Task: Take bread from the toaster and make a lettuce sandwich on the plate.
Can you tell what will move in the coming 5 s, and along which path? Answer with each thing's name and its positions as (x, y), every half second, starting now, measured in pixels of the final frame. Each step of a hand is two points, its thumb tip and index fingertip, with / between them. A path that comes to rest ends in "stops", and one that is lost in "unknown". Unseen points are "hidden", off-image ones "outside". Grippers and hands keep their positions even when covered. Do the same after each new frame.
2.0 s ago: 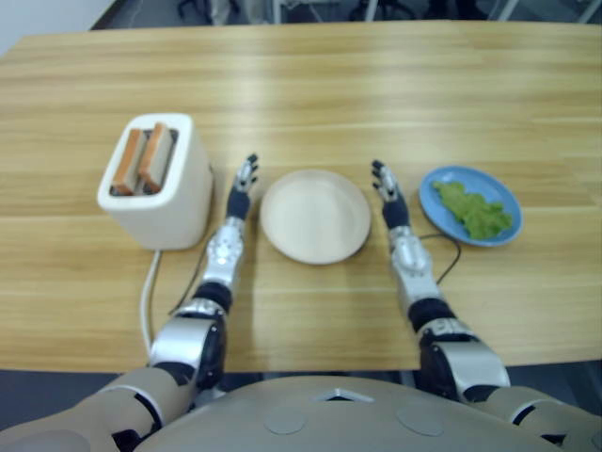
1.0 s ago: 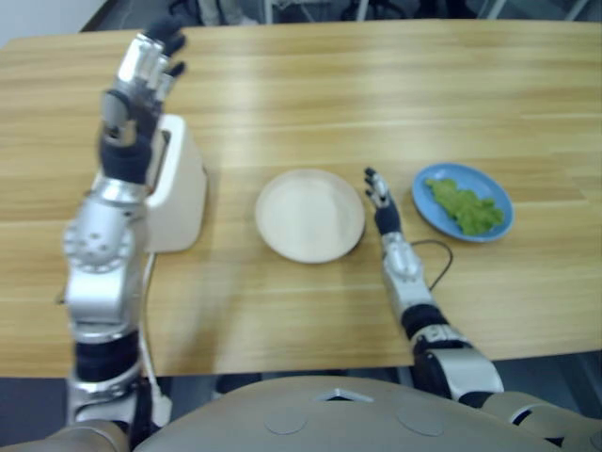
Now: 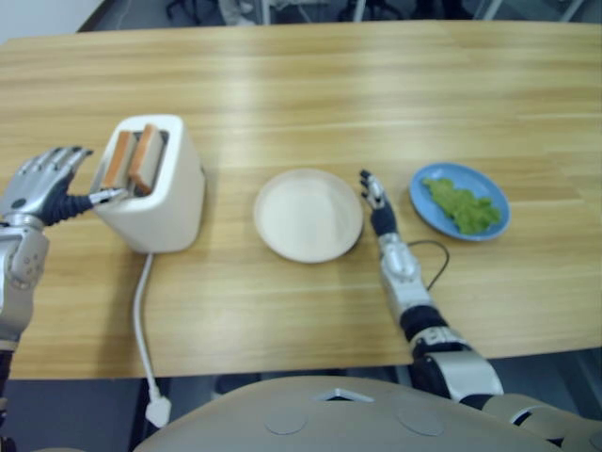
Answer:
bread slice: (121, 172) (121, 172) (121, 172) (118, 168) (105, 122) (92, 77) (210, 131) (296, 185) (320, 207) (315, 207) (310, 207)
left robot hand: (127, 193)/(92, 152) (138, 191)/(102, 153) (143, 188)/(101, 147) (125, 186)/(97, 158) (105, 140)/(77, 111) (85, 95)/(58, 64) (193, 137)/(176, 115) (278, 180)/(268, 165) (305, 191)/(295, 173) (299, 176)/(283, 143) (287, 166)/(270, 125)
right robot hand: (371, 182)/(362, 171) (370, 185)/(361, 174) (369, 186)/(360, 176) (368, 186)/(359, 177) (366, 188)/(358, 177) (364, 189)/(358, 178) (367, 201)/(374, 179) (372, 208)/(386, 179) (376, 203)/(390, 174) (382, 190)/(389, 162) (398, 178)/(407, 148)

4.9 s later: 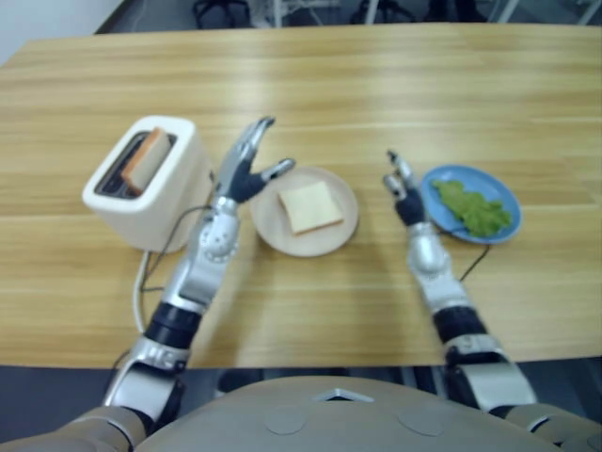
green lettuce leaf: (472, 208) (472, 208) (472, 208) (472, 206) (473, 203) (477, 200) (475, 192) (467, 172) (401, 147) (307, 180) (300, 199)
blue plate: (468, 203) (468, 203) (468, 203) (468, 203) (472, 202) (480, 199) stops
left robot hand: (293, 163)/(274, 119) (260, 178)/(256, 152) (266, 185)/(262, 158) (268, 186)/(264, 160) (271, 187)/(266, 162) (273, 189)/(267, 162) (275, 189)/(269, 163) (266, 188)/(262, 163) (232, 179)/(232, 161) stops
right robot hand: (386, 179)/(388, 152) (450, 176)/(482, 133) (461, 207)/(488, 170) (460, 216)/(484, 182) (467, 220)/(482, 193) (483, 214)/(486, 198) (488, 206)/(492, 191) (489, 176)/(491, 160) (422, 149)/(425, 130) (328, 175)/(327, 162) (319, 200)/(319, 180)

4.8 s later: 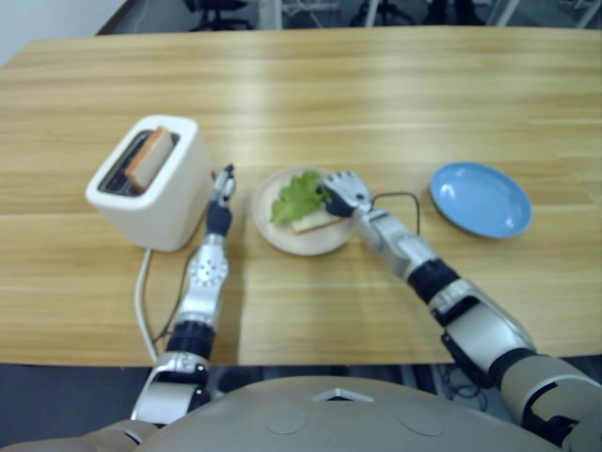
bread slice: (147, 169) (147, 169) (147, 169) (147, 169) (147, 169) (146, 167) (135, 134) (160, 81) (297, 151) (306, 178) (308, 195)
left robot hand: (231, 181)/(231, 165) (231, 180)/(230, 164) (224, 171)/(213, 140) (211, 154)/(179, 92) (189, 160)/(150, 108) (162, 173)/(131, 145) (130, 140)/(111, 117) (144, 78)/(114, 53) (279, 137)/(268, 123) (295, 160)/(285, 149) (297, 177)/(287, 168)
right robot hand: (322, 195)/(321, 183) (314, 210)/(316, 175) (321, 208)/(327, 166) (347, 188)/(358, 154) (361, 179)/(374, 148) (367, 177)/(380, 147) (369, 179)/(382, 149) (376, 176)/(390, 148) (392, 166)/(407, 141) (387, 166)/(402, 141) (367, 176)/(380, 146)

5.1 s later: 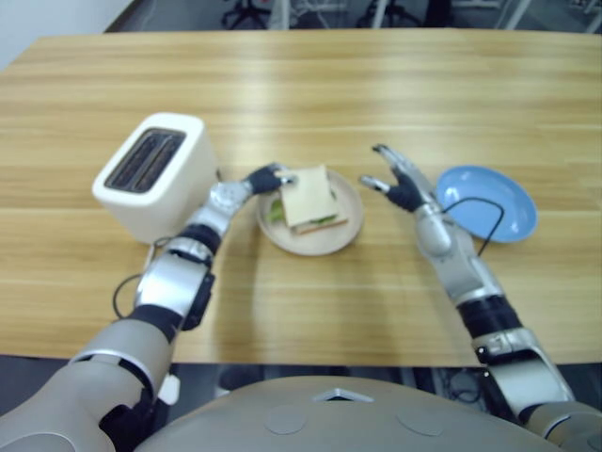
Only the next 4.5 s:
bread slice: (310, 207) (317, 210) (315, 213) (313, 215) (310, 218) (308, 220) (304, 218) (306, 200) (308, 185) (310, 172)
bread slice: (308, 197) (313, 202) (311, 207) (307, 210) (303, 212) (299, 214) (297, 212) (299, 196) (302, 181) (305, 167)
green lettuce leaf: (302, 204) (306, 206) (304, 209) (301, 211) (298, 213) (294, 215) (292, 212) (296, 197) (300, 182) (303, 169)
beige plate: (309, 211) (311, 212) (309, 213) (306, 214) (303, 215) (300, 216) (298, 214) (303, 197) (306, 182) (308, 168)
blue plate: (485, 203) (485, 203) (485, 203) (484, 202) (482, 201) (480, 200) (472, 197) (469, 198) (471, 199) (475, 199)
left robot hand: (296, 179)/(287, 169) (301, 187)/(290, 175) (301, 190)/(290, 178) (284, 179)/(277, 164) (267, 168)/(265, 149) (241, 188)/(243, 172) (238, 286)/(246, 276) (261, 254)/(268, 245) (251, 212)/(261, 198) (232, 174)/(246, 156)
right robot hand: (360, 180)/(373, 148) (316, 232)/(321, 190) (314, 250)/(313, 206) (324, 229)/(324, 184) (334, 208)/(335, 161) (365, 205)/(364, 174) (364, 284)/(355, 272) (332, 263)/(324, 251) (350, 217)/(335, 201) (382, 169)/(356, 150)

